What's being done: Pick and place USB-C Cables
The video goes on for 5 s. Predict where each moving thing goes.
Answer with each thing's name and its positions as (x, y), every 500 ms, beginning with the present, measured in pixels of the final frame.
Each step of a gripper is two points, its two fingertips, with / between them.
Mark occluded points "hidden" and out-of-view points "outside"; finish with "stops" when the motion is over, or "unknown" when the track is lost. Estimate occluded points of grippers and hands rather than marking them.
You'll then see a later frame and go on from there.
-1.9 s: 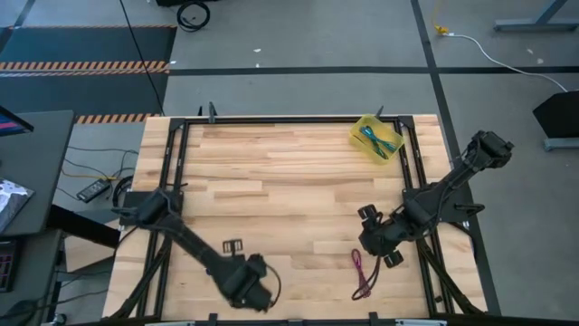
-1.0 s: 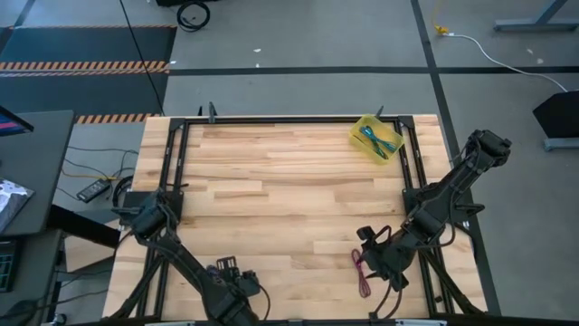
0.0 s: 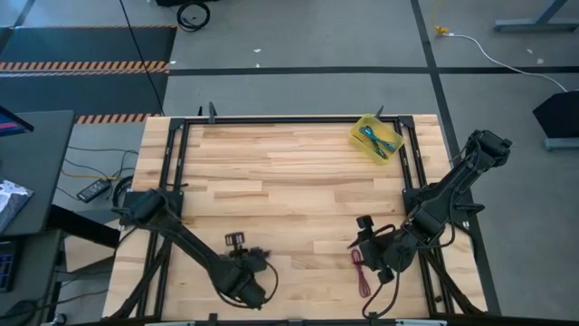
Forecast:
purple coiled cable: (255, 257) (279, 240) (296, 242) (307, 244) (320, 201) (334, 171) (352, 160) (369, 148) (376, 143) stops
robot's left gripper: (247, 255)/(247, 256) (283, 234)/(284, 236) (311, 242)/(312, 244) (314, 243)/(314, 244) (303, 244)/(304, 249) (289, 242)/(291, 249) (285, 250)/(287, 256) (283, 253)/(285, 259) (282, 256)/(283, 262) (285, 247)/(287, 253) (288, 238)/(290, 244)
robot's right gripper: (354, 263)/(349, 249) (328, 256)/(326, 239) (320, 253)/(317, 236) (318, 249)/(315, 234) (316, 212)/(316, 210) (333, 141)/(334, 140) (363, 120)/(364, 119) (369, 131)/(370, 129) (364, 135)/(371, 123) (359, 181)/(364, 170) (359, 237)/(363, 224)

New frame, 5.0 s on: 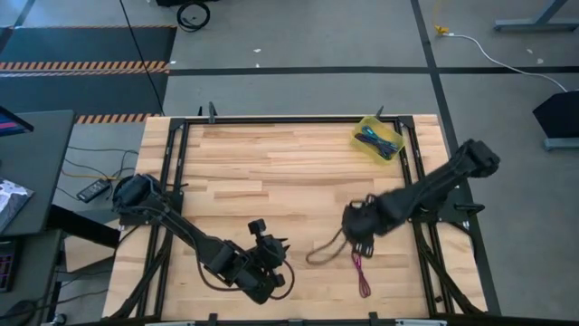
pink coiled cable: (361, 273) (361, 273) (361, 273) (361, 272) (362, 264) (356, 197) (372, 150) (377, 143) (377, 145) (376, 145) (371, 148)
robot's left gripper: (288, 238)/(290, 244) (288, 235)/(291, 240) (288, 234)/(290, 240) (289, 234)/(290, 240) (289, 234)/(290, 240) (281, 236)/(283, 242) (277, 237)/(279, 243) stops
robot's right gripper: (359, 237)/(363, 224) (358, 266)/(365, 253) (356, 279)/(364, 267) (358, 279)/(365, 268) (363, 258)/(364, 256) (364, 188)/(364, 187) (372, 140)/(372, 139) (380, 143)/(380, 142) (371, 146)/(376, 136) (366, 155)/(372, 147) (366, 157)/(367, 155)

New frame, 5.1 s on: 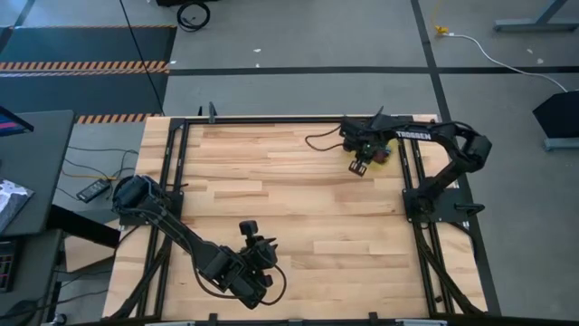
pink coiled cable: (369, 149) hidden hidden hidden hidden hidden hidden hidden hidden (297, 211) (297, 211)
teal coiled cable: (374, 143) hidden hidden (297, 203) (296, 198) stops
yellow plastic container: (371, 144) (345, 181) (319, 197) (298, 208) (298, 204) stops
robot's left gripper: (276, 238)/(278, 244) (276, 238)/(278, 244) (275, 240)/(277, 245) (259, 253)/(261, 259) (258, 255)/(260, 261) (258, 255)/(260, 261) (258, 255)/(260, 261) (258, 255)/(260, 261) (258, 254)/(260, 260) (266, 227)/(269, 232) (308, 214)/(308, 215)
robot's right gripper: (363, 160)/(364, 160) (343, 197)/(343, 197) (320, 226)/(320, 226) (302, 222)/(302, 222) (300, 220)/(300, 219) (298, 221)/(298, 219) (298, 221)/(298, 218) (300, 223)/(300, 218) (323, 240)/(323, 234) (321, 236)/(321, 229) (340, 212)/(340, 204)

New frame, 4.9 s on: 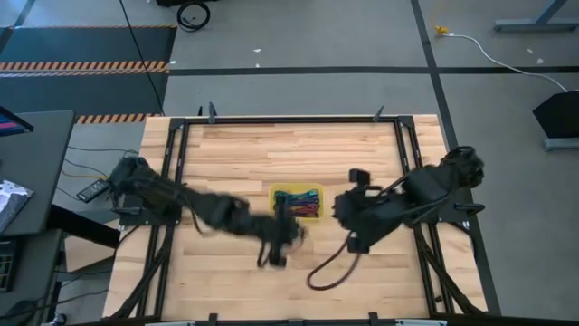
robot's left gripper: (309, 233)/(308, 235) (266, 191)/(266, 191) (260, 195)/(260, 195) (252, 188)/(252, 188) (234, 190)/(234, 190) (230, 193)/(230, 193) (226, 192)/(226, 192) (228, 188)/(228, 188) stops
robot's right gripper: (335, 218)/(335, 210) (372, 194)/(373, 186) (382, 215)/(382, 208) (367, 232)/(365, 225) (372, 212)/(371, 206) (368, 211)/(366, 207) (370, 199)/(369, 197) (363, 198)/(363, 197) (361, 195)/(361, 195) (355, 193)/(355, 193) (355, 193)/(355, 192)

